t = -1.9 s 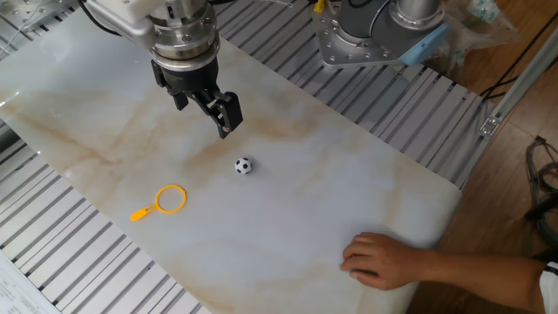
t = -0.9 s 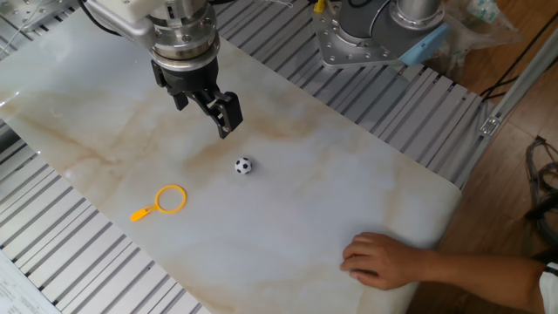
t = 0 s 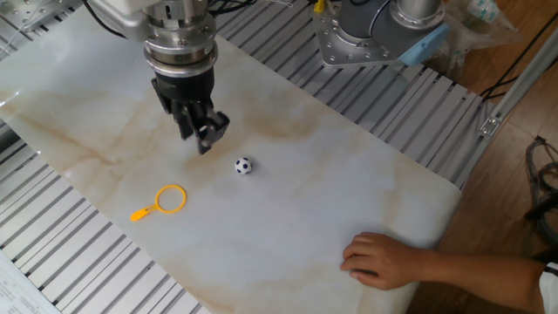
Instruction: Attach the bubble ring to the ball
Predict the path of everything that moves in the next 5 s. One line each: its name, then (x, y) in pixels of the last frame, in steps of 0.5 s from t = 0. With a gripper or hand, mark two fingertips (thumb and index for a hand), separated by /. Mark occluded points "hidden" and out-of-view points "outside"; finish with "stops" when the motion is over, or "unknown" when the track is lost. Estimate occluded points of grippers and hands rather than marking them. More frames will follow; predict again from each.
gripper: (196, 141)/(196, 141) (192, 146)/(191, 145) (197, 147)/(197, 146) (197, 143)/(196, 143) (188, 145)/(187, 145) (189, 136)/(189, 135) (183, 133)/(183, 133) (168, 155)/(167, 155) (160, 190)/(159, 189) (167, 193)/(165, 191) (170, 190)/(169, 190)

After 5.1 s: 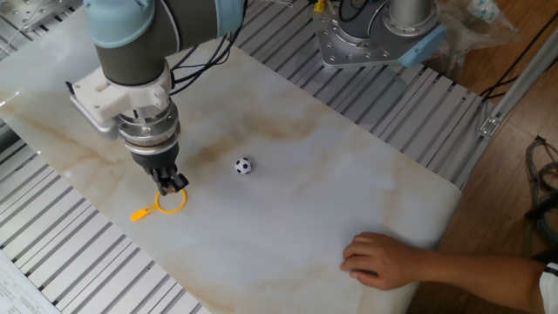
yellow bubble ring: (160, 203) (160, 203) (160, 203) (160, 203) (160, 203) (160, 205) (160, 206) (159, 195) (164, 186) (157, 188) (65, 203)
human hand: (350, 274)/(340, 268) (350, 274)/(340, 268) (350, 274)/(340, 268) (350, 274)/(340, 268) (350, 274)/(340, 268) (289, 247)/(274, 235) (238, 222)/(218, 204) (201, 214)/(181, 189) (203, 222)/(190, 199) (214, 229)/(201, 206) (266, 277)/(252, 262)
gripper: (167, 190)/(166, 190) (162, 189)/(152, 180) (154, 199)/(144, 189) (151, 205)/(141, 194) (153, 215)/(145, 204) (152, 217)/(145, 206) (148, 210)/(148, 209) (148, 202)/(148, 202) (156, 187)/(156, 186) (169, 177)/(169, 176) (175, 170)/(175, 169)

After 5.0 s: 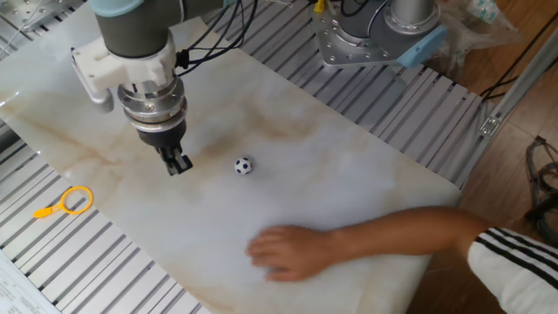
yellow bubble ring: (65, 203) (65, 203) (66, 205) (71, 213) (92, 213) (130, 203) (142, 184) stops
human hand: (266, 277)/(252, 262) (296, 290)/(282, 281) (228, 287)/(216, 276) (132, 249)/(120, 235) (117, 233)/(107, 215) (176, 239)/(166, 215) (241, 269)/(218, 245) (340, 282)/(324, 263) stops
gripper: (175, 170)/(174, 169) (169, 169)/(168, 168) (154, 172)/(147, 166) (138, 176)/(131, 170) (142, 175)/(134, 168) (149, 174)/(142, 167) (151, 175)/(141, 167) (140, 188)/(128, 179) (128, 187)/(124, 183) (126, 190)/(115, 178) (123, 196)/(110, 183)

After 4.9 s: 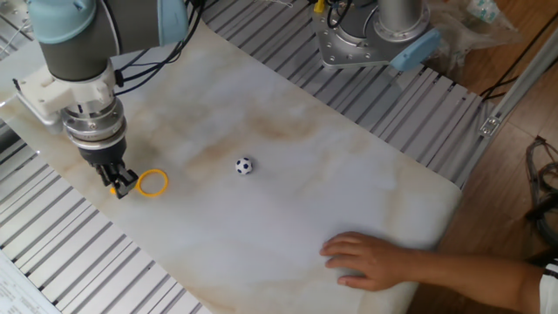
yellow bubble ring: (142, 184) (142, 184) (142, 184) (142, 184) (142, 184) (140, 175) (139, 169) (158, 166) (187, 166) (212, 165) (231, 169)
gripper: (124, 195)/(111, 183) (122, 196)/(110, 184) (121, 197)/(109, 185) (124, 194)/(112, 182) (128, 194)/(117, 182) (127, 189)/(122, 184) (125, 182)/(124, 182) (139, 178)/(138, 178) (165, 177)/(165, 177) (194, 177)/(193, 177) (211, 178)/(211, 178)

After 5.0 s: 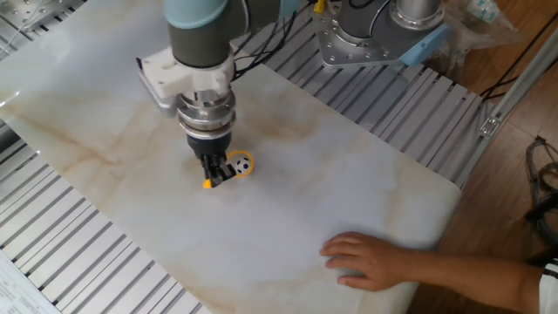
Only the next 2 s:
gripper: (213, 180)/(213, 179) (224, 187)/(217, 178) (229, 192)/(217, 180) (205, 182)/(203, 181) (165, 170)/(164, 170)

